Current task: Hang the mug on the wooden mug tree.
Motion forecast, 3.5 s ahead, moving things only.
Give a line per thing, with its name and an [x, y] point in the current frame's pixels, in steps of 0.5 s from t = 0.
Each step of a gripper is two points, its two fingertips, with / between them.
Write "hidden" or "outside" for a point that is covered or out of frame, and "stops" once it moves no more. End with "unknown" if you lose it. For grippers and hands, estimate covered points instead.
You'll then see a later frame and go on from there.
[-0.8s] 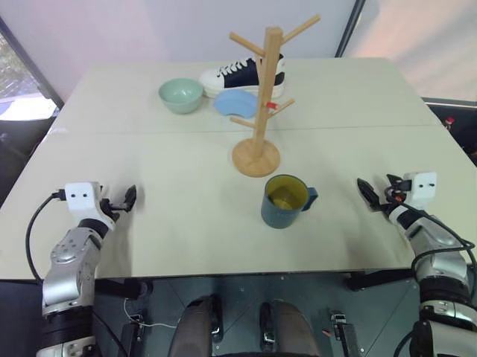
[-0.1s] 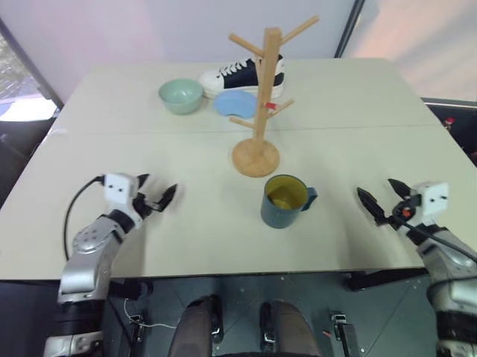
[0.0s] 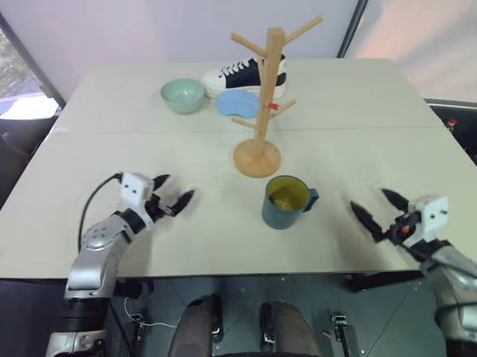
blue mug with yellow interior: [286, 201] [286, 201] [286, 201] [284, 200] [286, 202] [281, 178] [271, 140] [264, 130]
left gripper: [170, 175]/[195, 190] [200, 187]/[216, 215] [214, 198]/[227, 230] [213, 200]/[226, 232] [212, 199]/[225, 231] [206, 186]/[222, 216] [199, 159]/[219, 189] [197, 145]/[219, 176]
right gripper: [350, 201]/[381, 188] [324, 204]/[353, 190] [306, 207]/[333, 190] [300, 207]/[325, 187] [303, 199]/[315, 188] [298, 160]/[302, 156] [288, 116]/[291, 110] [279, 107]/[282, 101]

